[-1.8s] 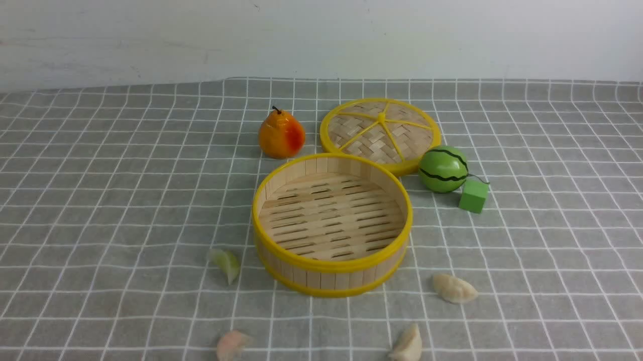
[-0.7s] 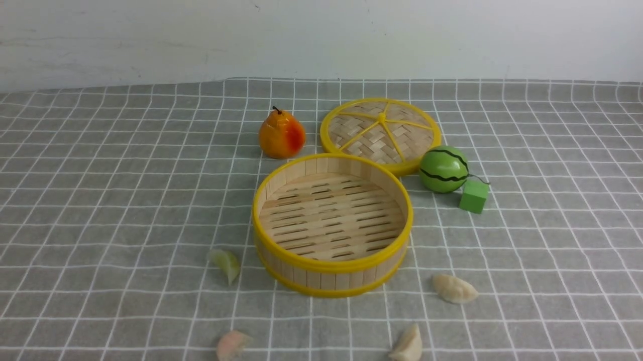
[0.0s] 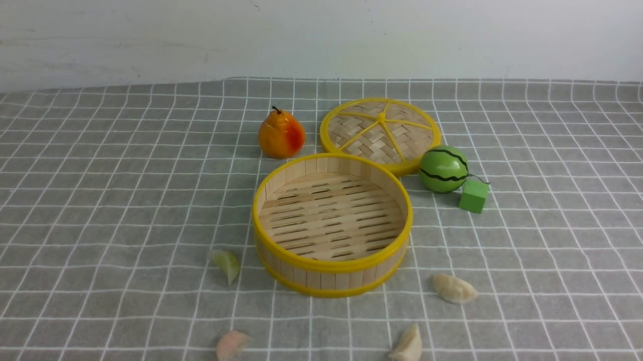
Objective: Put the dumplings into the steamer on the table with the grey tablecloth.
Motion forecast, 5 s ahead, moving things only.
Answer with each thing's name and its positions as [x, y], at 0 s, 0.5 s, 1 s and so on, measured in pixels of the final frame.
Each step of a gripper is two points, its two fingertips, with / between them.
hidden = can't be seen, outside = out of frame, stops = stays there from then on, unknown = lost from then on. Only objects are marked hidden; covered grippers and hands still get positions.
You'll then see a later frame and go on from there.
green dumpling: [226, 265] [226, 265] [226, 265] [226, 265] [226, 265] [226, 265] [225, 265] [214, 209] [287, 206] [346, 202] [347, 199]
robot's left gripper: outside outside outside/[59, 351] [40, 345]/[40, 345] [118, 283]/[146, 285] [192, 255]/[239, 248] [212, 270]/[241, 266] [214, 212]/[231, 212] [334, 174]/[350, 176] [346, 201]/[367, 205] [303, 116]/[345, 123]

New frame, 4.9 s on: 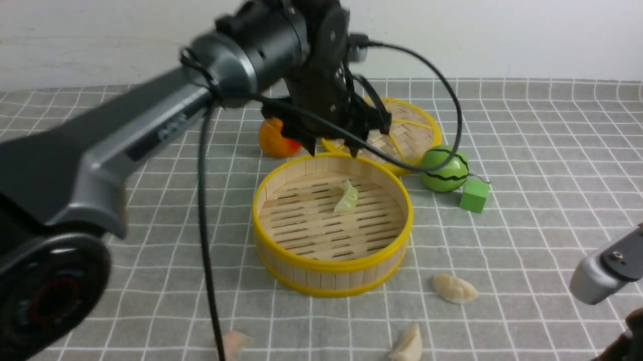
pink dumpling: [232, 345] [232, 345] [232, 345] [231, 346] [248, 287] [280, 199] [293, 203] [297, 203] stops
white dumpling: [454, 289] [454, 289] [454, 289] [454, 289] [454, 289] [454, 289] [454, 289] [454, 289] [454, 288] [452, 285] [433, 275]
robot's left gripper: [322, 149]/[360, 154] [223, 129]/[272, 141] [180, 312]/[223, 330] [213, 333]/[249, 348] [231, 317]/[245, 322] [297, 177]/[312, 179] [291, 196]/[307, 197] [268, 153]/[304, 154] [178, 17]/[178, 17] [42, 293]/[42, 293] outside
robot's right gripper: outside outside outside outside outside outside outside [538, 290]/[567, 275] [462, 292]/[491, 268] [446, 309]/[466, 285] [451, 275]/[461, 264]

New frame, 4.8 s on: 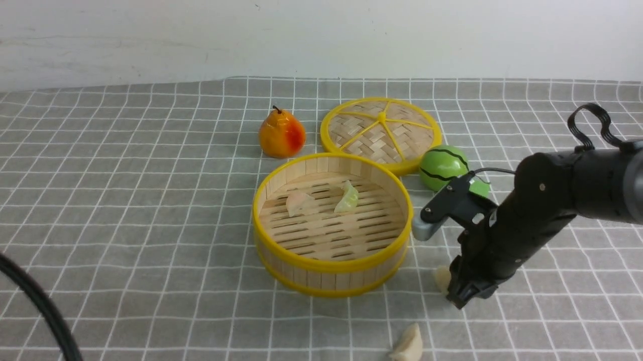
white dumpling: [451, 283] [405, 265] [359, 246] [322, 232] stops
white dumpling: [408, 345] [408, 345] [408, 345] [408, 345] [408, 345] [410, 348] hidden [424, 332] [359, 221] stops
robot's right gripper: [453, 295]/[462, 284] [375, 208]/[388, 199] [311, 237]/[325, 230] [331, 227]/[362, 208] [419, 316]/[457, 295] [385, 342]/[428, 337] outside/[427, 355] [404, 339]/[427, 329] [344, 221]/[365, 212] [350, 232]/[378, 222] [368, 177]/[380, 173]

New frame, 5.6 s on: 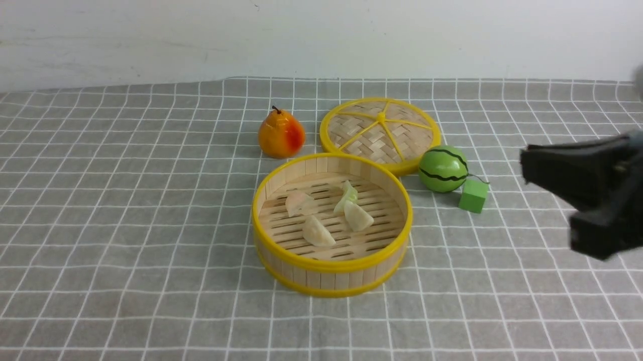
robot's right gripper: [521, 160]/[521, 160] [616, 176]/[616, 175] [611, 194]/[613, 193] outside outside outside stops

